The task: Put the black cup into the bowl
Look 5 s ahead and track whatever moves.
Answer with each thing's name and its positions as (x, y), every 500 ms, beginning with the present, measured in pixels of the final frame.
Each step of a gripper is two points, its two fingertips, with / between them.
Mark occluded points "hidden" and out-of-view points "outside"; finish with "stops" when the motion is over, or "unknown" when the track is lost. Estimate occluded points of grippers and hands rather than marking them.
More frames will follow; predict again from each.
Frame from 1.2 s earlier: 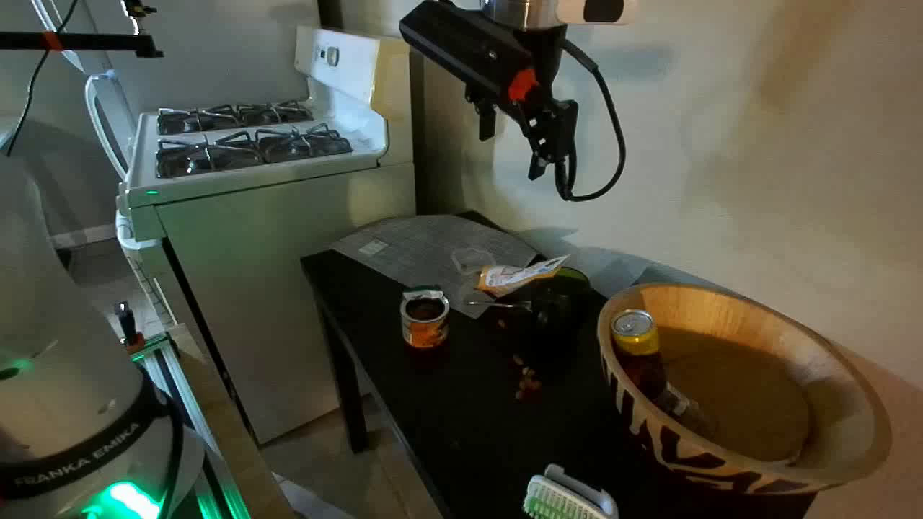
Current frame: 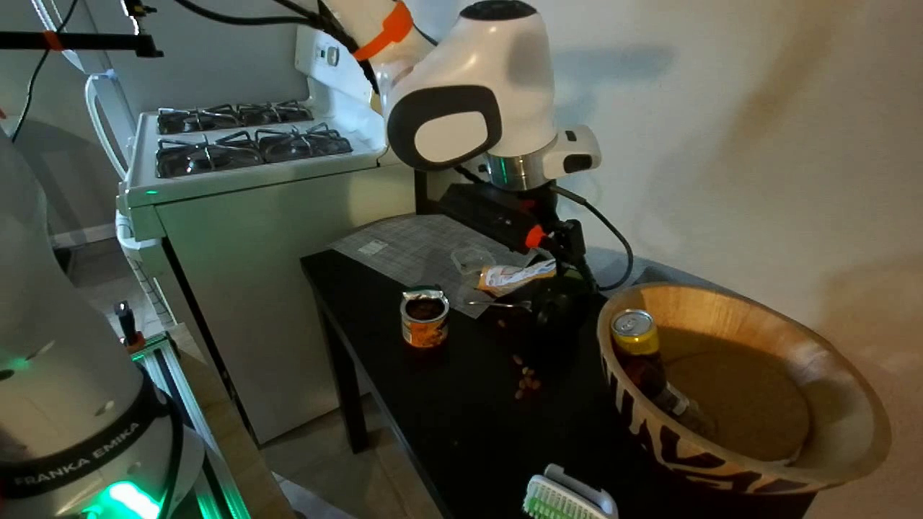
black cup with green interior: (557, 301) (557, 301) (557, 301) (557, 301) (557, 301) (558, 301) (554, 291) (550, 279) (551, 258) (612, 208) (708, 225)
orange and white snack pouch: (521, 275) (519, 278) (519, 282) (519, 281) (519, 279) (519, 276) (519, 270) (518, 264) (513, 261) (528, 294) (541, 311)
gripper: (561, 271)/(516, 249) (565, 297)/(525, 277) (573, 302)/(531, 283) (566, 301)/(521, 281) (576, 316)/(533, 297) (561, 308)/(527, 295) (554, 316)/(529, 304) (542, 312)/(533, 307) (532, 273)/(524, 268) (579, 223)/(570, 218) (668, 232)/(659, 224)

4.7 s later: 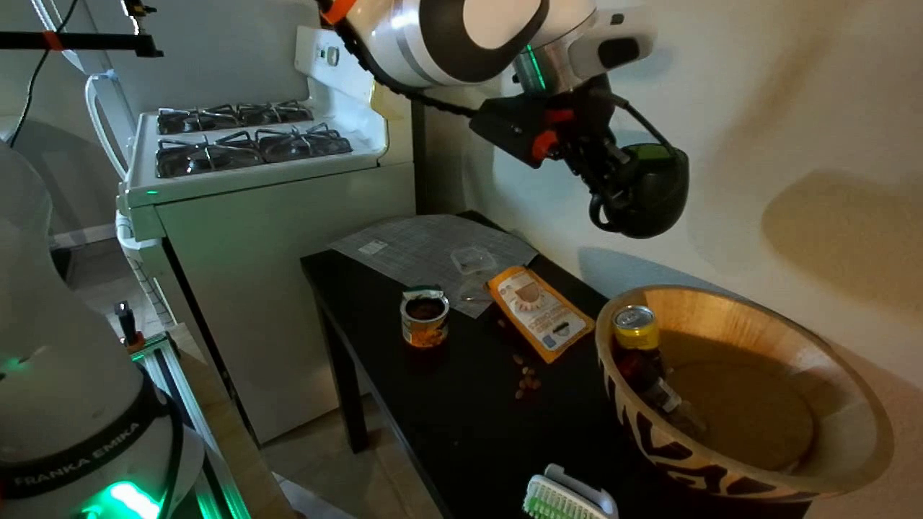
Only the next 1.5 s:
black cup with green interior: (643, 190) (741, 242) (757, 294) (768, 347)
gripper: (612, 209)/(602, 203) (691, 257)/(682, 247) (743, 315)/(735, 303) (728, 356)/(718, 345)

